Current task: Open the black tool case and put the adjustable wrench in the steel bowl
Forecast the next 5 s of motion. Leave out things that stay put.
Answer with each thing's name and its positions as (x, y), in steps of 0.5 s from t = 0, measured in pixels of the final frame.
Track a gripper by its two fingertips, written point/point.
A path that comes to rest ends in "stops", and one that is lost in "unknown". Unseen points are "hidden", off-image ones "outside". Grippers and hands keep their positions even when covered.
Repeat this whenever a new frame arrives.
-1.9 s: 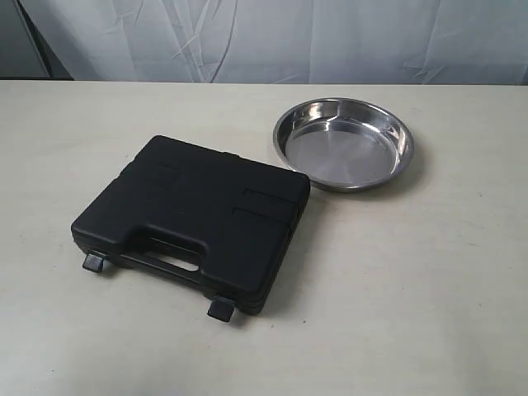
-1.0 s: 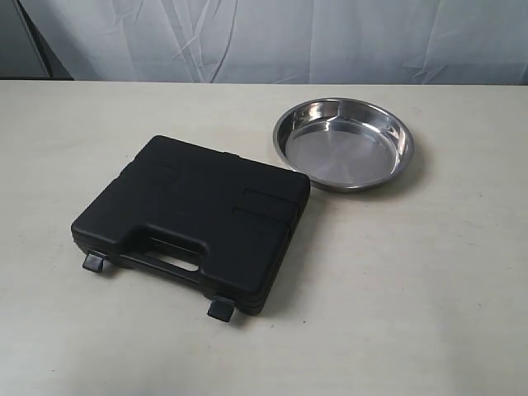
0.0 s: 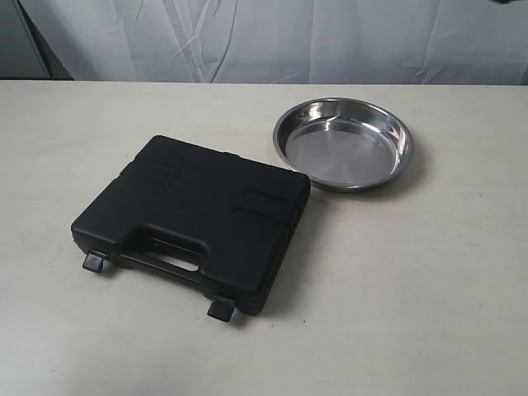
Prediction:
robot's right gripper: outside (194, 111)/(197, 107) (145, 279)/(157, 243) (139, 291)/(152, 258) (146, 281)/(159, 248) (149, 284)/(162, 252) (158, 297)/(171, 265) (163, 301)/(176, 269) (145, 282)/(159, 250) (147, 284)/(160, 252) (151, 278)/(157, 263)

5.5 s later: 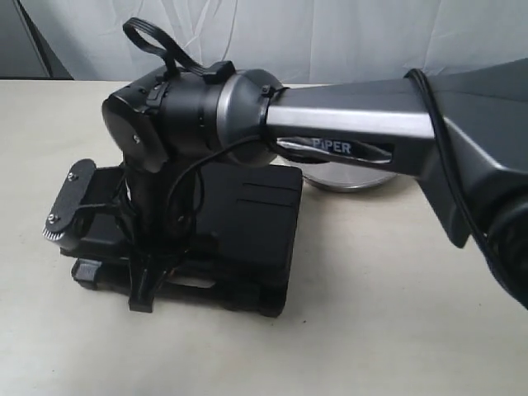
black tool case: (186, 232) (178, 222) (169, 212) (163, 203) (170, 211) (173, 223) stops
robot's right gripper: (154, 276)/(159, 260) (161, 300)/(160, 282) (143, 156)/(142, 143) (142, 67)/(142, 67) (178, 110)/(182, 75) (219, 119)/(222, 113) (143, 260)/(143, 259) (138, 57)/(139, 57) (231, 184)/(231, 184) (155, 217)/(161, 196) (183, 260)/(182, 220)

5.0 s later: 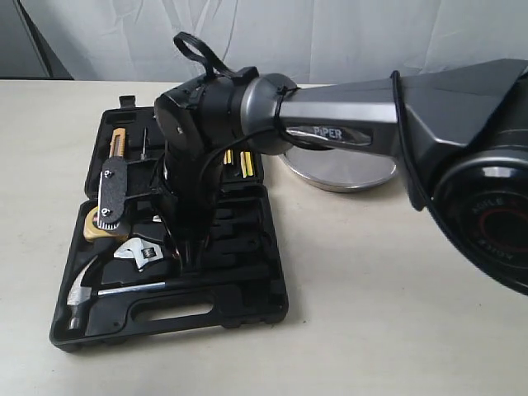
adjustable wrench with black handle: (185, 250) (185, 250) (182, 237) (204, 199) (232, 156) (302, 119) (336, 122) (336, 131) (338, 140) (341, 150) (342, 153)
robot's right gripper: (183, 260)/(182, 220) (181, 267)/(181, 235) (177, 257)/(180, 239) (160, 225)/(163, 207) (207, 171)/(215, 156) (289, 117)/(300, 108) (326, 116)/(339, 108) (325, 130)/(337, 123) (333, 129)/(346, 123) (348, 122)/(352, 120) (371, 101)/(371, 101)

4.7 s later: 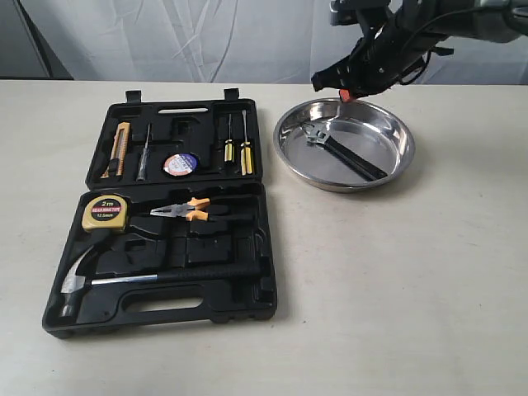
robot's right gripper: (346, 95)/(346, 95) (396, 134)/(396, 134) (417, 171)/(418, 171) outside outside outside outside stops

